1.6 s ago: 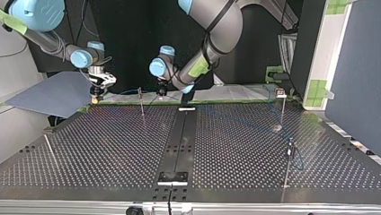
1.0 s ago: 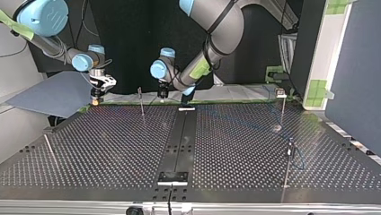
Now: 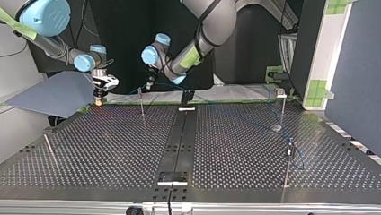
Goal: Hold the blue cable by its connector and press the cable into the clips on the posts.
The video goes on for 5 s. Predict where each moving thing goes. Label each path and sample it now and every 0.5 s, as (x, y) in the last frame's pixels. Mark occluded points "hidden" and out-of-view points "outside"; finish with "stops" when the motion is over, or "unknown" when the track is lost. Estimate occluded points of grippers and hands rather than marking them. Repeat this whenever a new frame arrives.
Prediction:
robot's left gripper: (151, 86) (146, 91) (145, 87) (143, 85) (145, 86) (145, 86) (145, 86) (145, 86) (146, 87) (147, 86) (140, 82)

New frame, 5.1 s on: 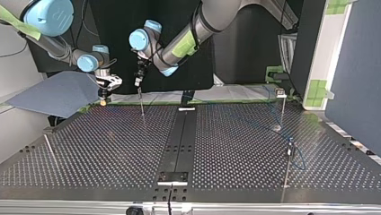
robot's left gripper: (139, 82) (139, 87) (138, 89) (138, 87) (150, 87) (162, 91) (163, 89) (178, 83) (196, 71) (207, 59) (215, 49)

